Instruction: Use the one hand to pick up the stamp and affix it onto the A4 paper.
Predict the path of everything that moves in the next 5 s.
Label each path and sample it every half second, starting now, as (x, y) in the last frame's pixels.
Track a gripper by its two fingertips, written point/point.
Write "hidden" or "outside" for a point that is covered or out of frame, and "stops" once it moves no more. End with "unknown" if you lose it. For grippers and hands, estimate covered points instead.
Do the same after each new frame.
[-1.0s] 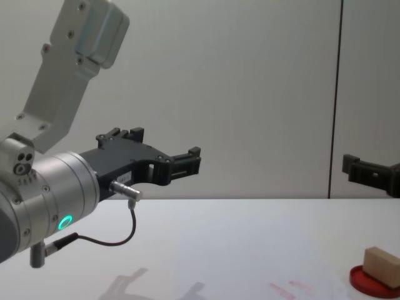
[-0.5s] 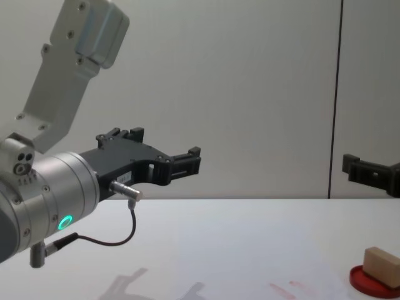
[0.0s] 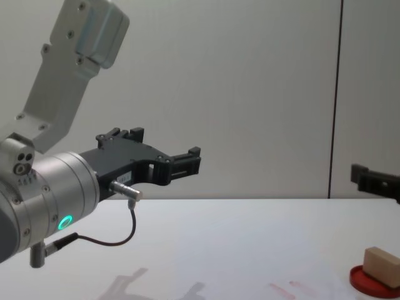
wooden block stamp: (383, 268) (383, 268) (383, 268) (383, 268) (383, 267) (379, 264) (351, 252) (324, 240) (299, 233) (288, 246) (285, 250)
right gripper: (355, 173)/(399, 157) (363, 207)/(399, 189) (368, 238)/(399, 219) (366, 257)/(399, 237) (374, 258)/(399, 248) (379, 251)/(392, 246) (352, 239)/(365, 235) (324, 227)/(337, 223) (300, 220)/(313, 216) (288, 234)/(300, 229) (284, 238)/(296, 233)

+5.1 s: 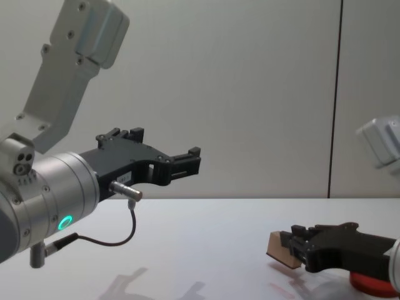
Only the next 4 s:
wooden block stamp: (284, 250) (286, 255) (291, 247) (302, 222) (317, 205) (343, 226) (367, 246) (380, 263) (382, 266)
right gripper: (283, 239)/(295, 233) (284, 243)/(296, 237) (290, 235)/(301, 230) (302, 210)/(314, 205) (317, 194)/(329, 190) (343, 214)/(355, 209) (367, 235)/(379, 229) (380, 255)/(393, 249) (373, 260)/(399, 247)

